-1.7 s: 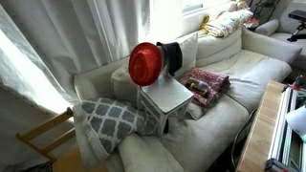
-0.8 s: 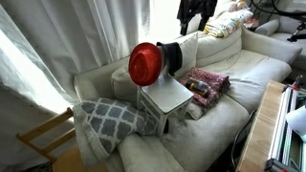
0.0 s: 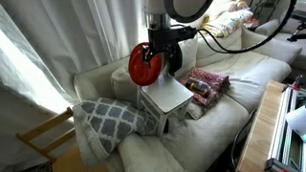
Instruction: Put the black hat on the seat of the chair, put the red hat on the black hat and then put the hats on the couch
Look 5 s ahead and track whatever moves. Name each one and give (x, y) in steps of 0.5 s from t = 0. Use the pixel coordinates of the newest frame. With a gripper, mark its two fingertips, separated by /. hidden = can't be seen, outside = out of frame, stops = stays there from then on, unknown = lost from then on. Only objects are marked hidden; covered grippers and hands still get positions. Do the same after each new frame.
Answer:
red sequined hat: (145, 64) (145, 64) (145, 64) (145, 64) (145, 65) (144, 68) (145, 72) (164, 82) (176, 89) (169, 92) (164, 94)
gripper: (167, 61)/(150, 67) (163, 63)/(146, 69) (159, 68)/(142, 71) (152, 66)/(140, 67) (147, 66)/(143, 66) (141, 63)/(140, 63) (147, 64)/(146, 64) (176, 72)/(175, 72) (177, 82)/(176, 82) (173, 86)/(171, 85) (178, 87)/(168, 84)

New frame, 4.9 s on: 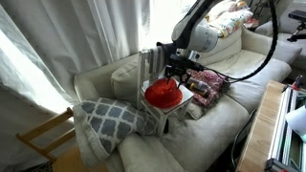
black hat: (171, 57) (171, 57) (171, 57) (171, 57) (171, 57) (171, 57) (171, 57) (171, 57) (171, 57) (172, 54) (174, 50)
gripper: (178, 88)/(168, 85) (189, 77)/(174, 76) (204, 53)/(187, 56) (204, 54)/(187, 58) (196, 48)/(182, 50) (183, 48)/(172, 49) (181, 48)/(171, 49) (181, 47)/(174, 47) (179, 50)/(175, 49) (178, 49)/(176, 48) (180, 40)/(179, 40)

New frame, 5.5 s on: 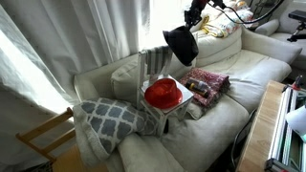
black hat: (182, 44) (183, 45) (182, 48) (178, 57) (174, 68) (167, 73) (165, 80) (164, 87) (164, 90) (166, 92) (166, 92)
gripper: (187, 32)/(186, 32) (190, 29)/(188, 28) (188, 31)/(187, 30) (186, 36)/(184, 35) (182, 50)/(180, 50) (178, 55)/(177, 55) (176, 65)/(175, 64) (173, 71)/(172, 70) (171, 74)/(170, 74) (172, 78)/(170, 76) (173, 75)/(167, 69)

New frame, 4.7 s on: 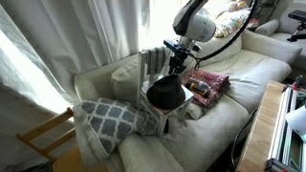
gripper: (173, 78)/(170, 75) (173, 73)/(164, 65) (173, 72)/(159, 66) (170, 85)/(151, 81) (172, 87)/(153, 84) (171, 103)/(152, 107) (169, 106)/(151, 111) (169, 103)/(153, 109) (163, 105)/(148, 113) (160, 103)/(148, 113) (158, 105)/(148, 115)

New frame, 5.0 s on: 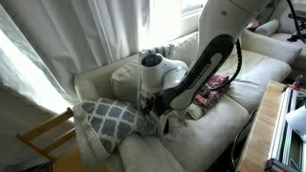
red sequined hat: (164, 94) (164, 94) (164, 94) (165, 91) (169, 86) (176, 81) (180, 79) (183, 76) (185, 72) (186, 67) (186, 68)
black hat: (166, 92) (166, 92) (166, 92) (167, 90) (171, 84) (178, 80) (182, 77) (185, 75) (187, 71) (189, 67) (189, 67)
gripper: (158, 105)/(148, 115) (156, 108)/(151, 112) (153, 108)/(153, 108) (154, 102)/(153, 102) (156, 89)/(155, 90) (163, 76)/(162, 76) (168, 68)/(167, 68) (168, 67)/(168, 67) (179, 55)/(178, 55) (184, 52)/(183, 52) (184, 52)/(183, 52)

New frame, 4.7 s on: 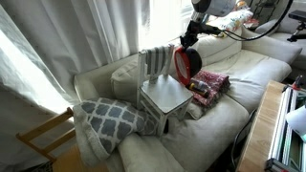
red sequined hat: (186, 66) (186, 69) (187, 71) (184, 72) (181, 72) (181, 74) (183, 76) (186, 76) (188, 75) (188, 73) (187, 71)
black hat: (189, 65) (190, 68) (190, 70) (187, 71) (184, 72) (184, 73) (185, 75) (188, 77) (190, 76) (190, 73) (189, 71)
gripper: (183, 52)/(183, 52) (184, 54)/(183, 54) (186, 57)/(185, 57) (183, 59)/(182, 59) (180, 60)/(180, 59) (180, 62)/(180, 61) (182, 64)/(182, 64) (186, 63)/(186, 63) (190, 62)/(190, 62) (186, 59)/(186, 59) (185, 57)/(185, 57)

